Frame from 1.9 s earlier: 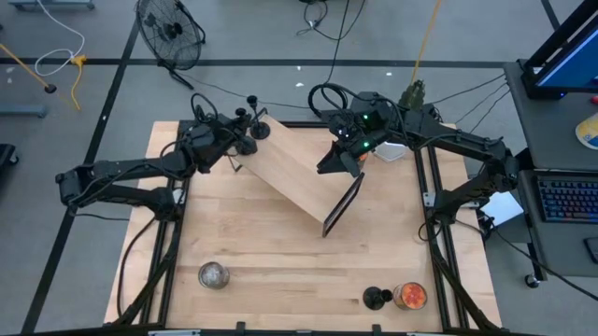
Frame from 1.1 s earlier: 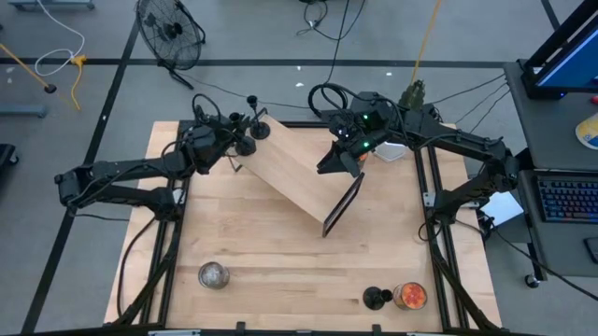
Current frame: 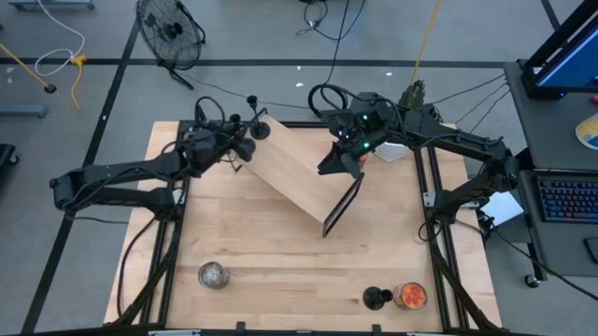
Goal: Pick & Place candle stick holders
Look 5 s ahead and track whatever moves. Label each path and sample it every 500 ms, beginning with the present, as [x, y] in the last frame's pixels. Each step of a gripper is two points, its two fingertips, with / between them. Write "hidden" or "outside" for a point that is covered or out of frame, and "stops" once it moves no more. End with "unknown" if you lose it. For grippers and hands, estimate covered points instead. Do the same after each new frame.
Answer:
robot's left gripper: [243, 124]/[248, 127] [241, 126]/[246, 129] [241, 128]/[245, 131] [240, 128]/[244, 130] [240, 127]/[245, 130] [235, 126]/[247, 131] [235, 129]/[245, 136] [236, 160]/[242, 168] [233, 160]/[235, 168] [227, 153]/[231, 161] [218, 165]/[220, 176]
robot's right gripper: [319, 172]/[318, 168] [319, 172]/[318, 168] [319, 172]/[318, 168] [319, 172]/[318, 168] [319, 172]/[318, 168] [319, 172]/[318, 168] [319, 172]/[318, 168] [334, 186]/[334, 182] [358, 212]/[357, 206] [366, 228]/[366, 221] [370, 249]/[373, 244]

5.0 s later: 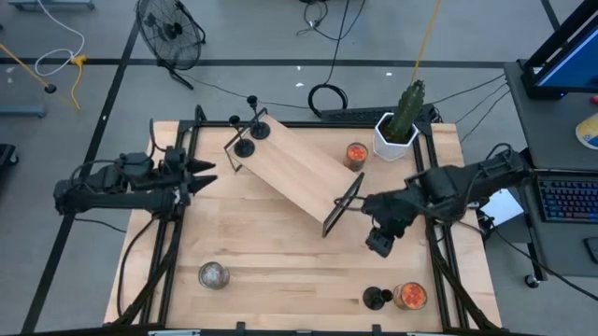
black candlestick holder: [377, 298] [377, 298] [377, 298] [377, 298] [377, 298] [377, 298] [377, 298] [377, 298] [354, 287] [331, 275] [308, 264]
robot's left gripper: [217, 165]/[219, 177] [210, 173]/[210, 185] [208, 174]/[208, 187] [208, 178]/[208, 190] [208, 177]/[208, 190] [208, 177]/[208, 190] [208, 177]/[208, 190] [208, 177]/[208, 190] [208, 178]/[208, 189] [210, 178]/[209, 188] [238, 202]/[234, 212]
robot's right gripper: [370, 251]/[374, 245] [384, 277]/[391, 273] [389, 297]/[397, 294] [385, 297]/[393, 294] [387, 298]/[394, 294] [388, 292]/[395, 289] [388, 292]/[395, 289] [386, 295]/[389, 294] [385, 292]/[386, 292] [347, 276]/[348, 275] [326, 255]/[326, 255]

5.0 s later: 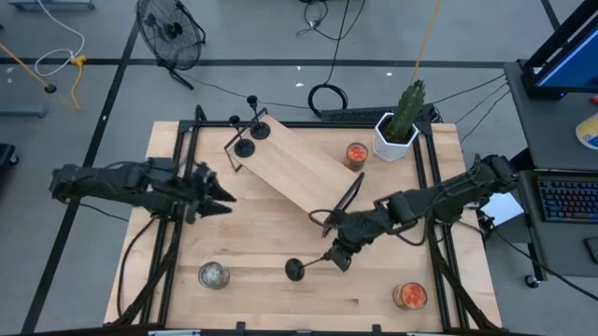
black candlestick holder: [308, 264] [304, 261] [300, 258] [300, 261] [299, 266] [297, 275] [295, 277] [296, 279] [298, 280] [300, 282] [284, 273]
robot's left gripper: [238, 202]/[234, 212] [264, 221]/[259, 231] [288, 225]/[286, 236] [310, 235]/[310, 248] [320, 241]/[322, 252] [318, 245]/[320, 256] [317, 248]/[319, 258] [316, 253]/[317, 263] stops
robot's right gripper: [326, 255]/[326, 255] [317, 239]/[317, 238] [319, 239]/[319, 239] [319, 240]/[319, 239] [316, 247]/[316, 247] [312, 258]/[311, 257] [310, 259]/[310, 258] [311, 260]/[311, 259] [314, 261]/[314, 261] [314, 259]/[313, 258] [303, 253]/[303, 252]

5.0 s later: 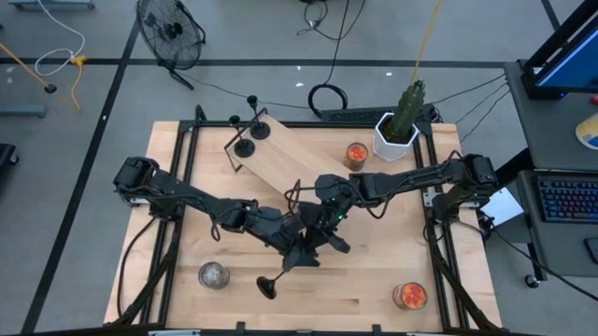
black candlestick holder: [284, 273] [292, 275] [295, 278] [299, 280] [300, 281] [299, 281] [295, 284] [289, 290] [288, 290] [291, 238] [294, 185]
robot's left gripper: [318, 257]/[319, 266] [315, 260]/[317, 268] [317, 255]/[319, 263] [317, 260]/[318, 262] [317, 261]/[318, 262] [316, 263]/[316, 264] [311, 268]/[311, 269] [305, 275]/[305, 276] [303, 276]/[304, 278] [314, 237]/[314, 238] [298, 173]/[299, 175]
robot's right gripper: [303, 253]/[303, 252] [308, 254]/[308, 254] [310, 257]/[310, 257] [314, 260]/[314, 260] [315, 261]/[313, 259] [314, 258]/[312, 256] [317, 255]/[312, 250] [319, 240]/[316, 236] [343, 232]/[343, 232] [357, 221]/[357, 221] [368, 218]/[368, 218]

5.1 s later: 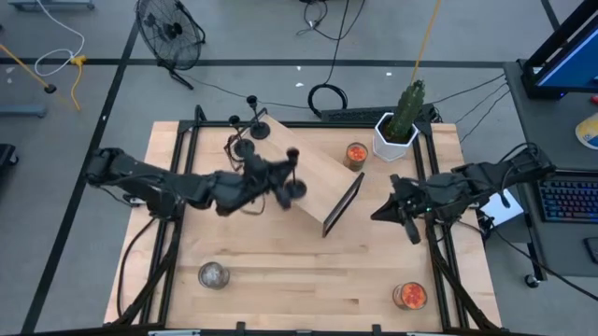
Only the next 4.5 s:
black candlestick holder: [294, 175] [278, 140] [265, 137] [264, 137] [265, 137] [265, 137] [266, 139] [267, 142] stops
robot's left gripper: [295, 160]/[296, 161] [281, 124]/[283, 125] [267, 120]/[269, 120] [262, 122]/[264, 122] [265, 125]/[267, 125] [264, 121]/[265, 121] [263, 122]/[267, 122] [264, 124]/[268, 125] [265, 125]/[269, 125] [263, 127]/[273, 128]
robot's right gripper: [372, 217]/[372, 217] [385, 213]/[385, 213] [386, 215]/[386, 215] [388, 219]/[388, 219] stops

